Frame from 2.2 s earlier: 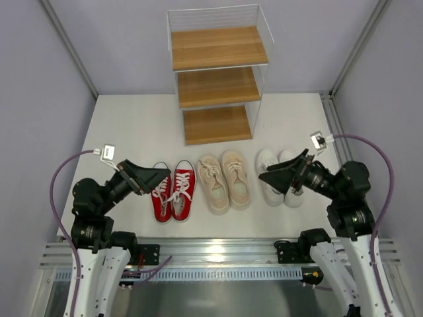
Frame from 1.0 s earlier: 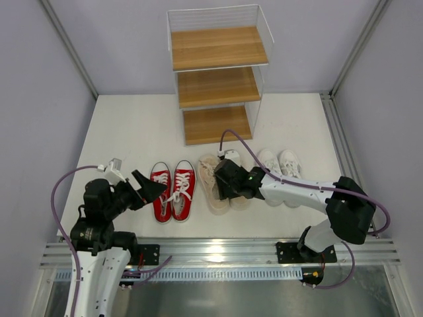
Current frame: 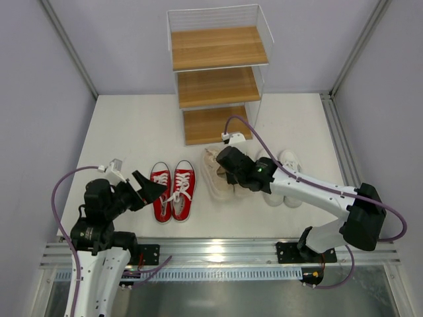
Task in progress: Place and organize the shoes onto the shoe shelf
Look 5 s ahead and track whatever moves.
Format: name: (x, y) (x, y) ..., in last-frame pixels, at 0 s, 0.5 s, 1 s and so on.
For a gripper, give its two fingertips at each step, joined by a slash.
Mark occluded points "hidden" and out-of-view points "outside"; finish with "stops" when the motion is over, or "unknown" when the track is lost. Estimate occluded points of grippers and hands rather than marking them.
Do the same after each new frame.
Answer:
beige sneaker: (217, 174) (214, 151) (209, 135) (209, 129) (211, 125) (209, 124) (208, 125) (208, 129) stops
beige sneaker: (239, 170) (237, 147) (232, 132) (231, 126) (233, 123) (231, 122) (229, 123) (230, 127) stops
robot's right gripper: (232, 173)/(232, 172) (229, 150)/(229, 150) (223, 134)/(223, 134) (218, 127)/(218, 127) (222, 124)/(223, 124) (220, 124)/(220, 124) (220, 124)/(220, 124) (222, 131)/(223, 131) (223, 133)/(223, 133) (225, 131)/(225, 131) (225, 128)/(225, 128)

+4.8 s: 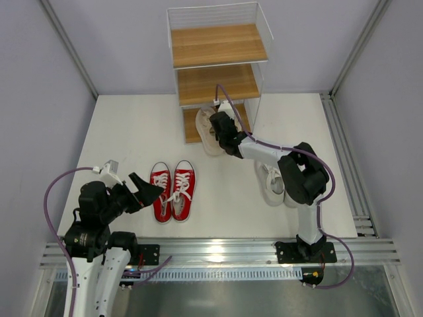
white sneaker: (270, 177) (270, 177) (270, 177) (270, 177) (270, 177) (270, 177) (270, 177) (269, 177) (264, 177) (229, 144) (207, 108)
white sneaker: (291, 178) (291, 178) (291, 178) (291, 178) (291, 178) (291, 178) (291, 178) (290, 179) (287, 179) (255, 140) (235, 103)
robot's right gripper: (225, 129)/(225, 129) (223, 128)/(223, 128) (222, 129)/(222, 129) (223, 131)/(224, 131) (216, 131)/(236, 130) (252, 146)/(276, 151) (281, 178)/(304, 188) (282, 187)/(287, 189) (281, 190)/(282, 190) (250, 154)/(251, 153) (227, 112)/(228, 112)

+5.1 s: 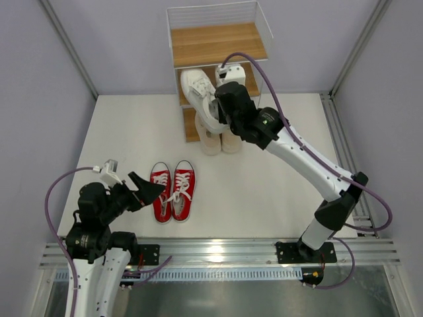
white sneaker: (204, 100) (204, 92) (209, 85) (206, 82) (207, 84) stops
white sneaker: (232, 96) (232, 89) (237, 84) (233, 81) stops
robot's left gripper: (149, 193)/(164, 186) (148, 193)/(163, 187) (148, 194)/(163, 187) (147, 194)/(163, 187) (147, 195)/(163, 188) (146, 194)/(162, 188) (146, 199)/(162, 189) (155, 202)/(176, 193) (156, 198)/(178, 193) (170, 200)/(180, 199) (170, 200)/(184, 200)
robot's right gripper: (225, 107)/(226, 107) (225, 98)/(226, 97) (226, 90)/(227, 90) (223, 86)/(224, 86) (220, 78)/(225, 78) (218, 78)/(236, 80) (222, 139)/(244, 136) (238, 167)/(260, 166) (250, 172)/(272, 173) stops

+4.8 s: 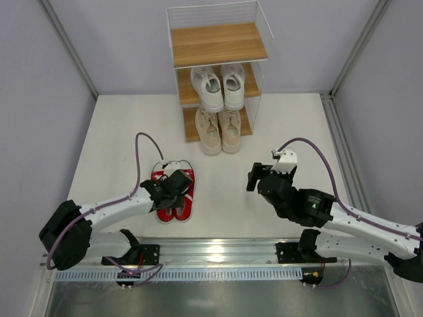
red sneaker: (163, 192) (169, 195) (192, 185) (205, 190) (213, 196) stops
red sneaker: (184, 191) (191, 194) (214, 187) (226, 193) (233, 191) stops
robot's left gripper: (173, 200)/(177, 200) (178, 200)/(178, 200) (201, 196)/(202, 196) (217, 191)/(217, 191) (228, 198)/(229, 198) (221, 198)/(239, 195) (195, 180)/(214, 173) (165, 194)/(183, 187) (157, 198)/(175, 190) stops
robot's right gripper: (250, 174)/(273, 174) (253, 174)/(275, 175) (260, 175)/(283, 177) (272, 179)/(294, 183) (272, 181)/(295, 184) (259, 186)/(281, 186) (236, 193)/(256, 188) (216, 206)/(235, 200) (220, 204)/(240, 199) (221, 206)/(240, 201) (226, 205)/(232, 204)

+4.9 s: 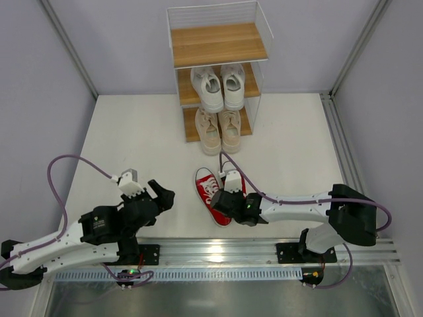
red sneaker: (213, 197) (213, 197) (213, 197) (213, 197) (214, 196) (221, 180) (207, 107) (203, 65) (212, 38) (211, 35) (210, 34)
red sneaker: (235, 190) (235, 191) (235, 191) (234, 191) (233, 190) (240, 172) (234, 95) (231, 53) (241, 29) stops
robot's left gripper: (155, 200)/(173, 192) (154, 200)/(171, 192) (154, 200)/(172, 193) (154, 200)/(171, 193) (154, 200)/(171, 193) (154, 199)/(170, 192) (154, 198)/(171, 192) (152, 201)/(167, 195) (147, 203)/(161, 197) (145, 204)/(159, 198) (142, 205)/(156, 198)
robot's right gripper: (226, 205)/(232, 204) (229, 207)/(232, 207) (221, 207)/(233, 204) (225, 200)/(233, 198) (228, 198)/(228, 198) (239, 185)/(239, 185) (232, 112)/(233, 112) (222, 58)/(223, 58) (230, 42)/(231, 42) (227, 41)/(228, 41) (225, 41)/(226, 41)

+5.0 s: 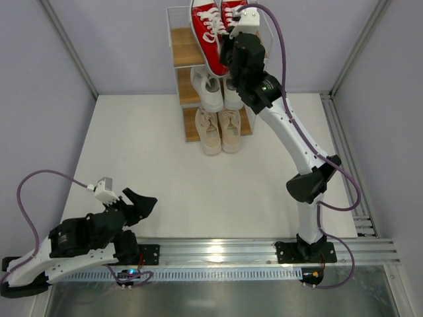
red sneaker: (210, 34) (210, 41) (210, 45) (210, 45) (210, 45) (210, 45) (210, 45) (210, 45) (210, 45) (210, 44) (209, 41)
red sneaker: (238, 29) (236, 35) (235, 40) stops
robot's left gripper: (142, 205)/(155, 198) (138, 205)/(151, 198) (132, 203)/(145, 196) (130, 200)/(146, 192) (153, 190)/(172, 187) (171, 189)/(193, 191) (202, 175)/(225, 181) (235, 80)/(236, 80) (256, 81)/(256, 81) (246, 76)/(246, 76) (243, 71)/(244, 71)
robot's right gripper: (225, 40)/(226, 40) (220, 32)/(229, 33) (222, 11)/(237, 14) (254, 40)/(287, 38) (268, 156)/(293, 153) (271, 182)/(292, 178) (263, 185)/(284, 181) (266, 188)/(279, 185) (268, 188)/(281, 184) (269, 188)/(282, 185) (271, 188)/(284, 185)

